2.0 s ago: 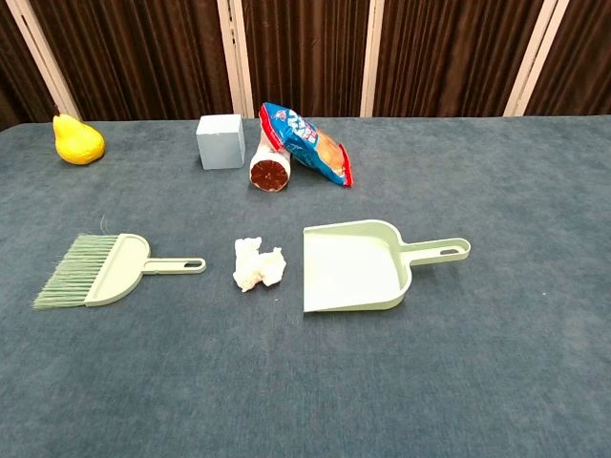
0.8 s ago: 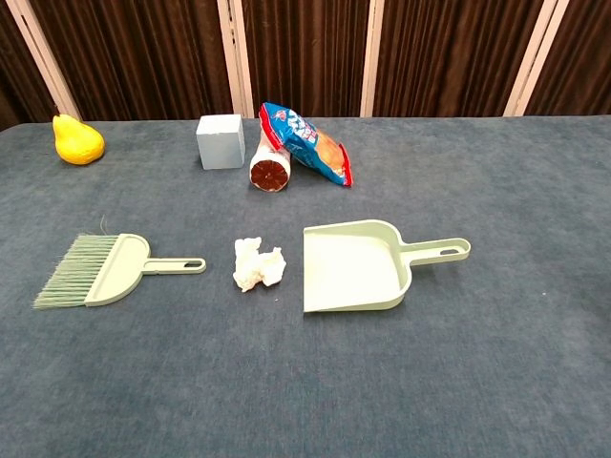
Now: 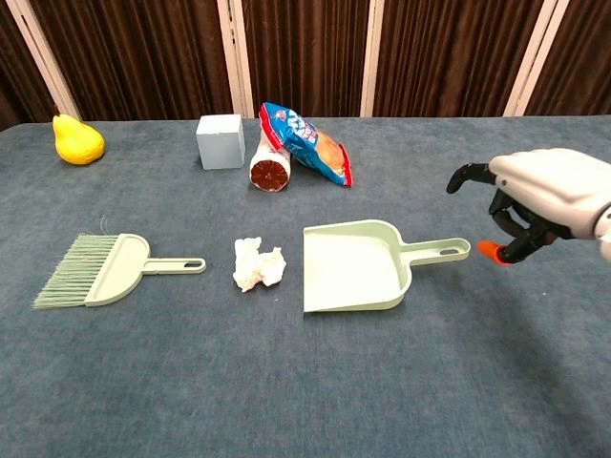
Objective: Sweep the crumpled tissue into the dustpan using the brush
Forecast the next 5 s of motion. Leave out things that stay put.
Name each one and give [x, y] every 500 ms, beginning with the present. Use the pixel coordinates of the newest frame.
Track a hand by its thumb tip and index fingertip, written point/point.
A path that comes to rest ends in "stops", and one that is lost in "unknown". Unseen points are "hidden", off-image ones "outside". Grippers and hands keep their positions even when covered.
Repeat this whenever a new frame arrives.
pale green dustpan: [366, 265] [366, 265] [366, 265] [365, 264] [364, 264] [376, 249] [381, 261] [389, 260] [395, 255] [404, 254] [406, 253]
left robot hand: outside outside outside outside outside outside outside [51, 227]/[67, 185] [149, 255]/[159, 222] [157, 272]/[164, 251] [164, 281]/[167, 260]
right robot hand: [478, 245]/[450, 191] [464, 267]/[442, 226] [460, 273]/[443, 239] [439, 269]/[424, 236] [432, 269]/[423, 247] [446, 244]/[433, 224] [450, 252]/[437, 232] [458, 250]/[446, 230] [464, 247]/[452, 227] [472, 246]/[459, 226] [475, 245]/[462, 225]

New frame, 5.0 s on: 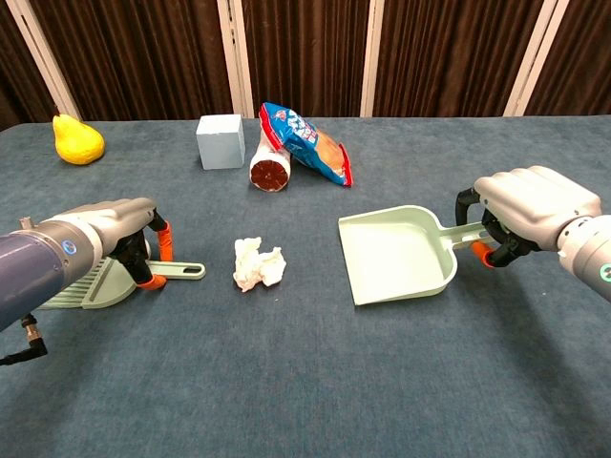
pale green hand brush: [109, 273] [151, 260] [233, 246] [326, 216] [397, 172] [345, 198] [341, 232] [398, 206] [416, 166] [340, 127] [240, 126]
pale green dustpan: [406, 253] [406, 260] [407, 259] [411, 255] [414, 260] [419, 264] [416, 264] [415, 265] [423, 262] stops
larger crumpled white tissue: [248, 264] [248, 264] hidden [350, 253] [367, 242] [370, 248] [369, 248] [406, 245] [412, 244] [414, 248] [415, 249]
smaller crumpled white tissue: [271, 267] [271, 267] [278, 266] [317, 266] [348, 260] [347, 286] [350, 286] [407, 283] [413, 281] stops
left robot hand: [164, 281]/[167, 260] [200, 253]/[201, 231] [280, 232]/[276, 208] [364, 190]/[356, 166] [421, 135]/[406, 112] [368, 171]/[361, 143] [364, 203]/[357, 177] [418, 177]/[405, 148] [438, 133]/[421, 105] [355, 93]/[342, 66] [245, 112]/[246, 85]
right robot hand: [475, 245]/[462, 225] [475, 250]/[462, 229] [477, 247]/[463, 227] [481, 242]/[467, 222] [486, 249]/[473, 229] [489, 253]/[475, 233] [486, 253]/[473, 233] [484, 254]/[472, 235] [494, 249]/[481, 229] [502, 244]/[472, 201] [520, 235]/[481, 177]

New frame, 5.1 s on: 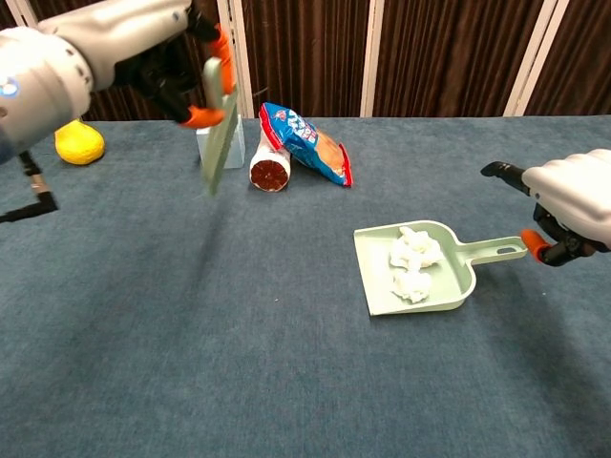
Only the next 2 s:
pale green hand brush: [220, 126] [176, 210] [185, 320] stops
left robot hand: [222, 115]/[227, 89] [162, 202]/[200, 129] [198, 126]/[216, 1] [99, 104]/[110, 0] outside
right robot hand: [523, 233]/[483, 172] [531, 222]/[489, 159] [539, 211]/[497, 148] [563, 198]/[518, 129] outside

